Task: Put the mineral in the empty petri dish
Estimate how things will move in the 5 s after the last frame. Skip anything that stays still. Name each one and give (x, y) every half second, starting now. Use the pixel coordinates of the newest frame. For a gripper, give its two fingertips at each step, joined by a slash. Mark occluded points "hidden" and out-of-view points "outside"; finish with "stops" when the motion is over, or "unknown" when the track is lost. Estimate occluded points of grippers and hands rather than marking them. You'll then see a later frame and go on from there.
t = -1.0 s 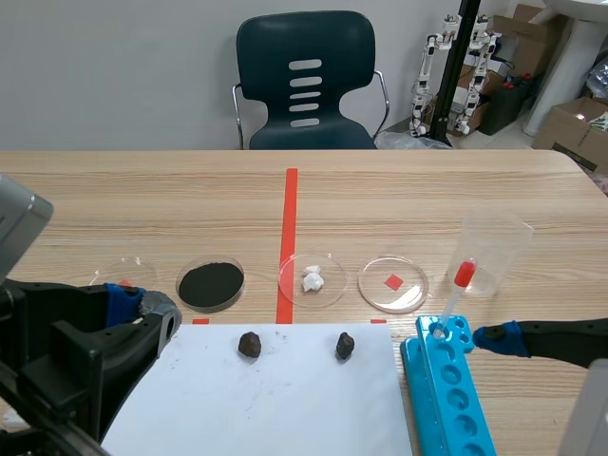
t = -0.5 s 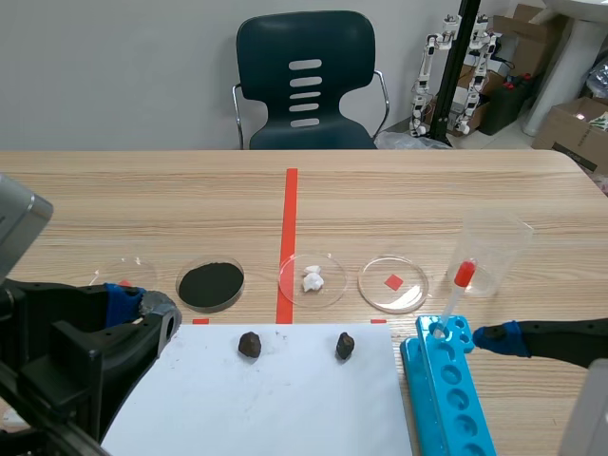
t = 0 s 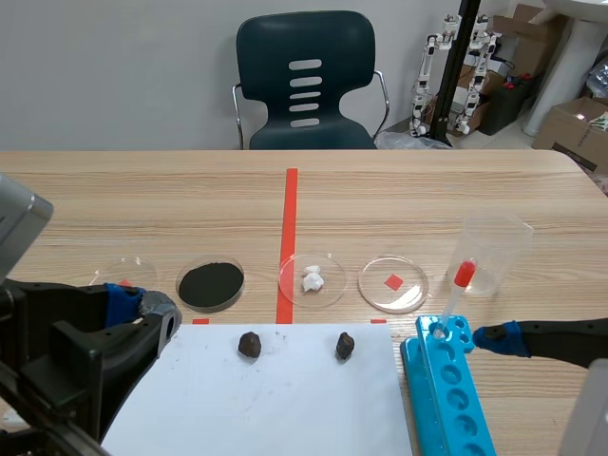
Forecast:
grey mineral rock: (158, 306) (146, 298) (135, 283) (124, 265) (121, 272) (117, 278) (112, 280) (107, 283) (100, 286) stops
clear petri dish with red marker: (123, 284) (123, 284) (123, 284) (123, 284) (122, 285) (119, 287) (114, 288) (108, 289) (100, 293) stops
robot's left gripper: (150, 312)/(166, 320) (142, 307)/(155, 313) (134, 271)/(146, 271) (114, 267)/(125, 264) (116, 260)/(127, 257) (112, 280)/(122, 277) (108, 280)/(125, 276) (90, 288)/(148, 271) (73, 290)/(143, 271) (78, 285)/(149, 267) (78, 285)/(149, 268)

